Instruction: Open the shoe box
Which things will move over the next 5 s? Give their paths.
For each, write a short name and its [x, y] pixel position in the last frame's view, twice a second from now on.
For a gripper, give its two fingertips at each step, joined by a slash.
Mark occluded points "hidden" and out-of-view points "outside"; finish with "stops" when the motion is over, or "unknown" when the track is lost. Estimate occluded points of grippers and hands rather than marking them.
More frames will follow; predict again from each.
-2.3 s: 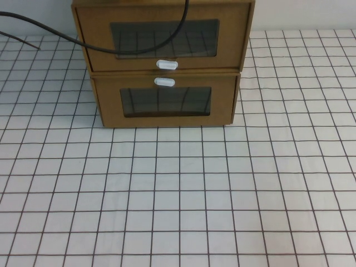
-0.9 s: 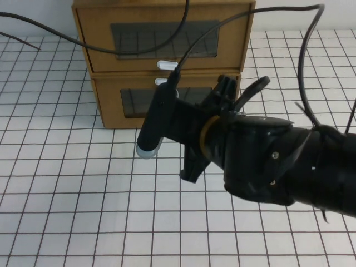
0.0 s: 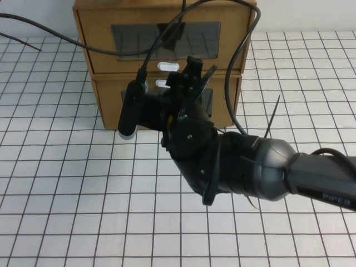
brown cardboard shoe box drawer with window and white handle: [165, 40] [166, 42] [166, 44] [166, 45] [166, 45] [166, 45] [166, 45] [166, 47] [166, 51] [166, 52] [166, 59]
right gripper: [173, 75]/[168, 97] [172, 72]/[168, 91] [170, 69]/[168, 85] [169, 67]/[167, 80] [169, 66]/[167, 78] [169, 66]/[168, 76] [169, 67]/[168, 74] [170, 70]/[169, 77] [169, 77]/[168, 83] [169, 79]/[168, 85] [169, 97]/[168, 103]

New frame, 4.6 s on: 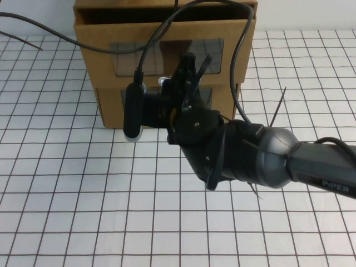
brown cardboard shoe box drawer with window and white handle: [166, 52] [166, 60] [166, 68] [166, 75] [166, 80] stops
left gripper: outside outside outside outside outside outside outside outside outside [2, 256]/[9, 260] [3, 217]/[11, 219]
right gripper: [169, 80]/[168, 85] [169, 102]/[168, 107] [169, 123]/[169, 130] [169, 138]/[169, 144] [171, 146]/[170, 155] [178, 138]/[173, 160] [225, 85]/[206, 121] [320, 25]/[300, 56] outside outside outside

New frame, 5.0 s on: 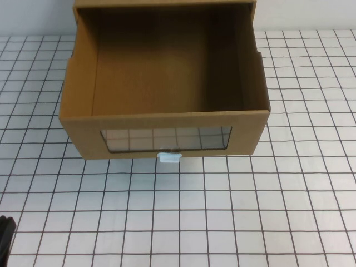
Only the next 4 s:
left gripper: [3, 217]/[11, 219] [4, 219]/[13, 220] [4, 219]/[13, 220] [6, 220]/[14, 222] [6, 220]/[14, 222] [6, 220]/[14, 222] [6, 220]/[14, 222] outside [0, 246]/[3, 246]

